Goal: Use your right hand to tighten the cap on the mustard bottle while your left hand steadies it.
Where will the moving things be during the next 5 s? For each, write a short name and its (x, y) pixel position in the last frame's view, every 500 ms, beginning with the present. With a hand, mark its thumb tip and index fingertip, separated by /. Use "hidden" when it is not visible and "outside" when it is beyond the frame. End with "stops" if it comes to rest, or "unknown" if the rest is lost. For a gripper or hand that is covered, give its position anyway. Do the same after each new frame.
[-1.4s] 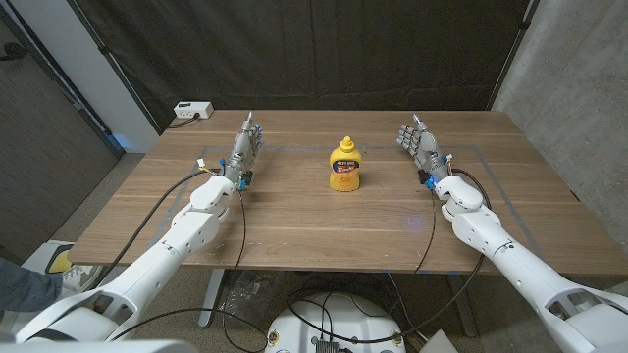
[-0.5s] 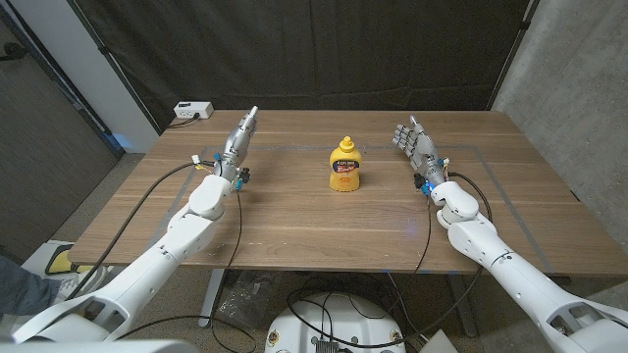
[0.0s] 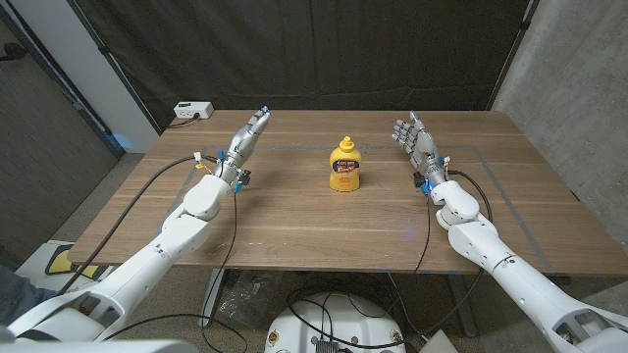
left robot hand: (268, 113)/(265, 107) (284, 125)/(278, 112) (301, 137)/(291, 117) (317, 149)/(304, 122) (321, 158)/(310, 130) (325, 167)/(316, 139) (330, 176)/(322, 147) (334, 176)/(327, 147) (338, 176)/(332, 148) (341, 177)/(336, 149) (345, 176)/(339, 150)

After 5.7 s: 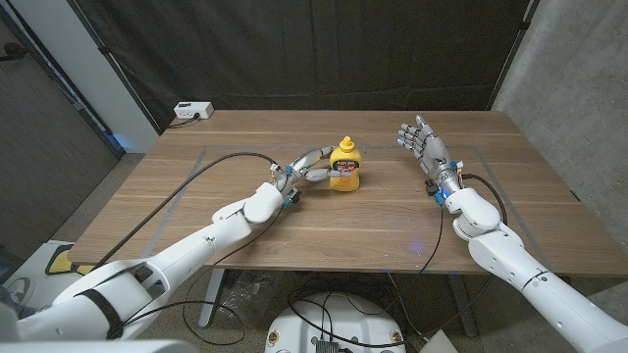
yellow mustard bottle: (345, 167) (345, 167) (345, 166) (344, 164) (342, 158) (341, 147) (343, 142) (349, 140) (354, 138) (359, 138) (364, 139)
left robot hand: (350, 174)/(342, 149) (354, 174)/(345, 152) (356, 174)/(347, 154) (354, 170)/(347, 152) (351, 163)/(345, 147) (350, 152)/(344, 136) (352, 147)/(346, 130) (357, 145)/(350, 128) (363, 144)/(355, 127) (368, 143)/(360, 126) (373, 145)/(365, 127)
right robot hand: (418, 116)/(402, 126) (419, 116)/(403, 126) (419, 116)/(403, 126) (418, 115)/(402, 126) (415, 115)/(399, 125) (410, 113)/(395, 123) (406, 109)/(389, 118) (402, 103)/(382, 113) (397, 96)/(375, 109) (393, 92)/(368, 107) (389, 91)/(365, 106)

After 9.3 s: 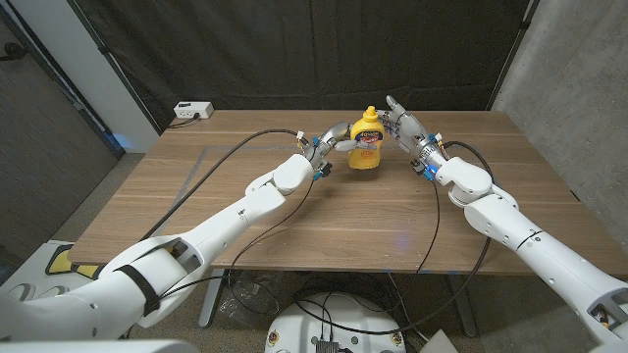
robot's right hand: (374, 104) (377, 105) (379, 109) (382, 109) (387, 103) (377, 103) (373, 103) (373, 105) (375, 107) stops

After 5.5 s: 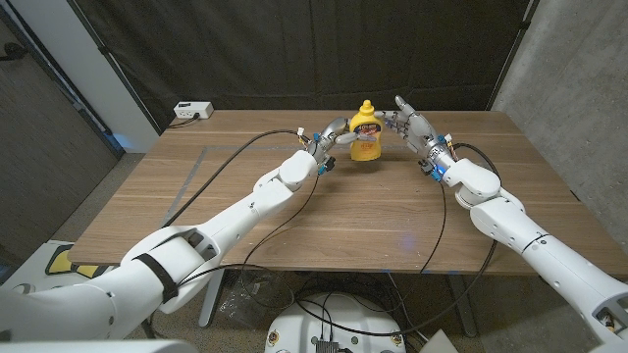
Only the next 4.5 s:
yellow mustard bottle: (366, 132) (368, 133) (367, 135) (368, 136) (369, 138) (368, 136) (364, 133) (362, 131) (359, 133) (352, 133)
left robot hand: (375, 138)/(366, 121) (376, 138)/(368, 121) (376, 140)/(368, 123) (376, 142)/(368, 125) (378, 143)/(370, 125) (377, 142)/(369, 124) (373, 138)/(365, 121) (370, 136)/(363, 120) (367, 137)/(359, 121) (360, 138)/(352, 121)
right robot hand: (397, 96)/(374, 114) (398, 99)/(375, 115) (397, 97)/(375, 110) (394, 94)/(375, 106) (390, 93)/(373, 107) (390, 93)/(373, 108) (393, 94)/(372, 109) (395, 97)/(373, 110) (402, 100)/(382, 111) (406, 104)/(387, 114)

